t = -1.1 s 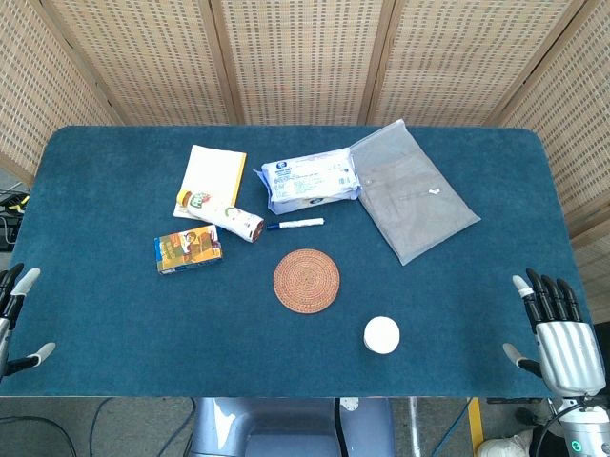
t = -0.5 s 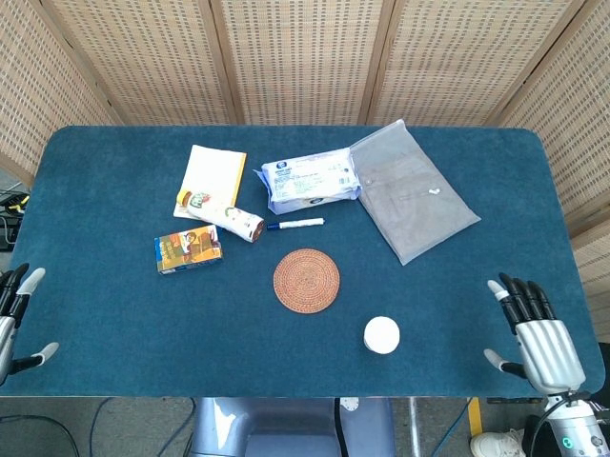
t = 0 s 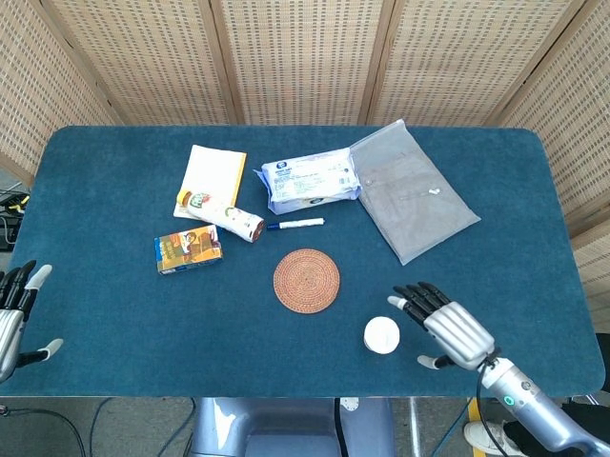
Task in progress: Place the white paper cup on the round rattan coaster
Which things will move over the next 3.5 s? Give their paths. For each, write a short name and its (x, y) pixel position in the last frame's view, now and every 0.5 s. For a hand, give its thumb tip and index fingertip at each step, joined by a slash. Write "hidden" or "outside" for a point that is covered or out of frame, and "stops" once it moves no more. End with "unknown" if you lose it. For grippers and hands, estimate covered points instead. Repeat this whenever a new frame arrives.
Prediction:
white paper cup: (381, 335) (381, 335) (376, 336) (346, 301) (310, 280) (306, 276) stops
right robot hand: (419, 359)/(389, 299) (395, 361)/(359, 313) (385, 357)/(355, 325) (355, 318)/(331, 288) (314, 295)/(296, 267) (313, 294)/(285, 247) (352, 291)/(325, 232) (408, 287)/(388, 227)

